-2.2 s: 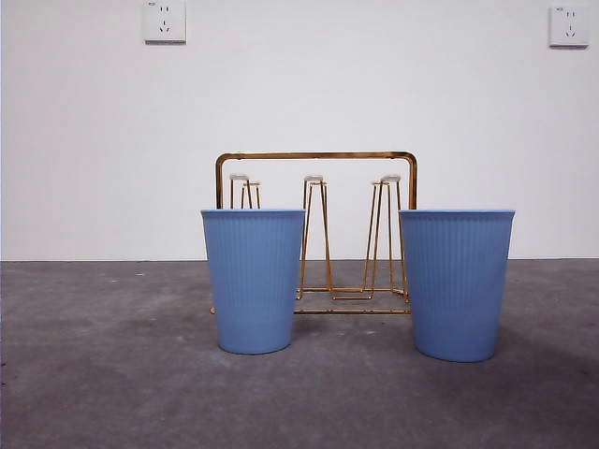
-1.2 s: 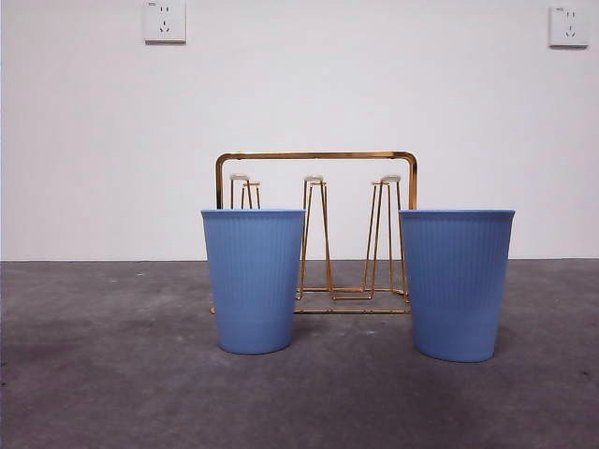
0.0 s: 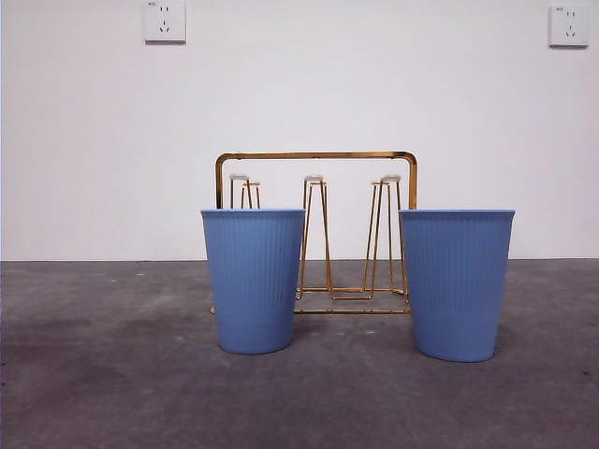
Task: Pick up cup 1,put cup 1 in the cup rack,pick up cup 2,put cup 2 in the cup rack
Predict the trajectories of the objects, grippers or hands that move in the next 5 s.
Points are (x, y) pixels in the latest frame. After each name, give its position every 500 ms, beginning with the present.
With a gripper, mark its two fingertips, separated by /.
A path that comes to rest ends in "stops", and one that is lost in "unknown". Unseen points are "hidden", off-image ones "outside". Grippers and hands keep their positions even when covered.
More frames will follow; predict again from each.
blue ribbed cup: (456, 281) (456, 281) (456, 281) (456, 281) (455, 274) (449, 156) hidden hidden hidden hidden hidden
right gripper: outside outside (472, 159)/(560, 195) (453, 227)/(523, 247) (483, 246)/(508, 258) (491, 141)/(500, 147) outside outside outside outside outside

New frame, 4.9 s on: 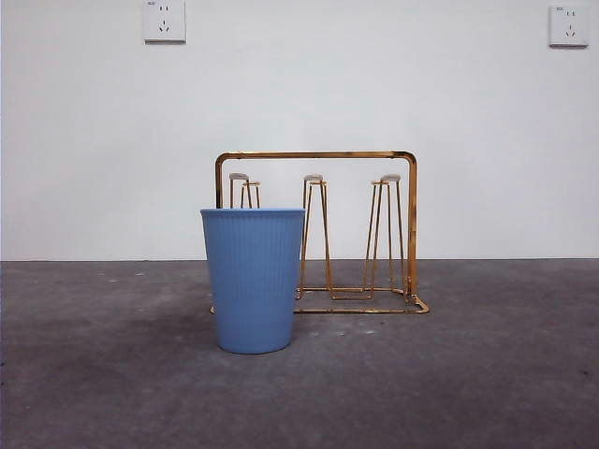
blue ribbed cup: hidden hidden hidden hidden hidden hidden (406, 21) (414, 66) (404, 95) (400, 117) (404, 120)
left gripper: outside outside outside outside outside outside outside (378, 63)/(447, 39) (373, 95)/(438, 84) (369, 115)/(432, 105) (372, 117)/(435, 110)

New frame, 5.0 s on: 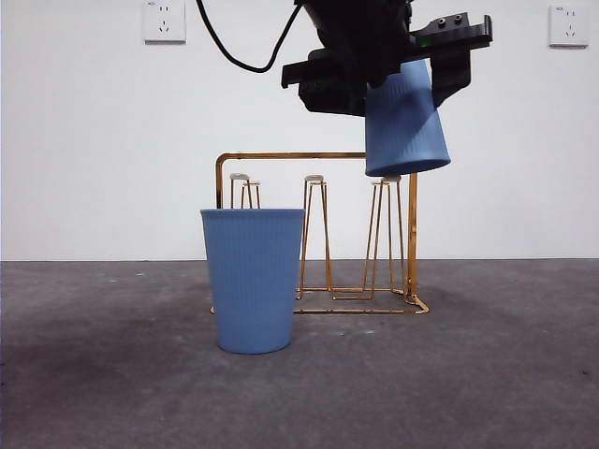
blue ribbed cup: (403, 120) (409, 122) (405, 115) (397, 117) (395, 113) (395, 119) (396, 128) (393, 143) (374, 152) (381, 164) (386, 202)
left gripper: (372, 117)/(434, 109) (375, 117)/(440, 113) (373, 110)/(439, 107) (366, 110)/(433, 111) (363, 107)/(431, 107) (362, 116)/(429, 112) (363, 124)/(430, 121) (361, 135)/(426, 134) (344, 146)/(406, 145) (351, 158)/(412, 156) (356, 192)/(419, 195)

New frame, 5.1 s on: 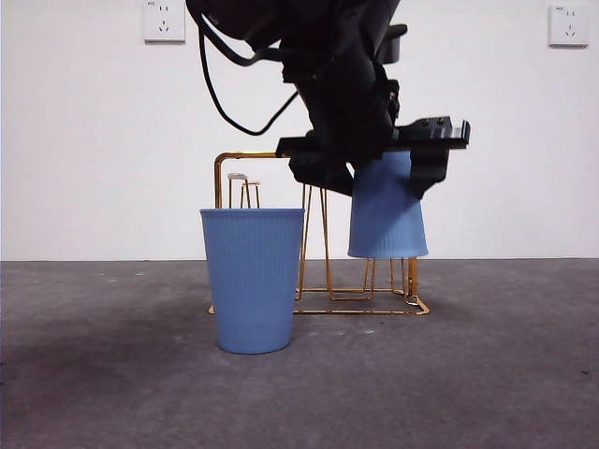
blue ribbed cup: (387, 207) (396, 229) (401, 227) (394, 226) stops
left gripper: (357, 196)/(419, 199) (363, 219)/(429, 221) (363, 223)/(440, 223) (352, 166)/(435, 156) (275, 22)/(354, 6) outside outside outside outside outside outside
right gripper: outside outside outside outside outside (317, 71)/(365, 99) (272, 183)/(334, 213) (269, 239)/(316, 267) outside outside outside

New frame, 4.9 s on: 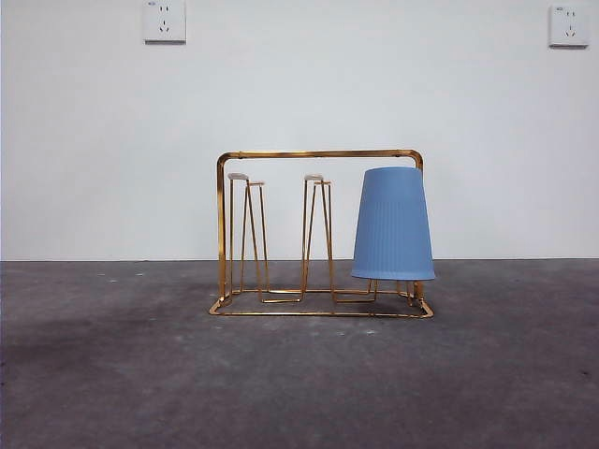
blue ribbed cup: hidden hidden hidden hidden hidden (187, 11) (203, 84) (224, 123) (232, 148) (231, 190) (225, 220)
left gripper: outside outside outside outside outside (150, 5)/(221, 2) (173, 92)/(247, 71) (194, 122)/(268, 112) (201, 143)/(273, 137) (200, 181)/(273, 182) (195, 205)/(273, 212)

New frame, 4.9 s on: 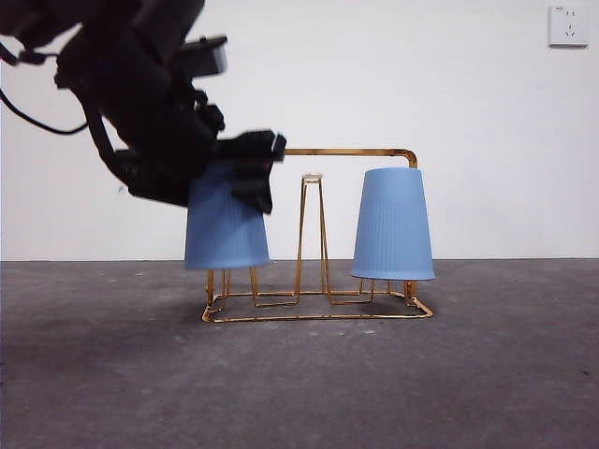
left gripper: (195, 207)/(270, 213) (196, 202)/(283, 209) (198, 179)/(282, 181) (186, 97)/(262, 83) outside outside outside outside outside outside outside

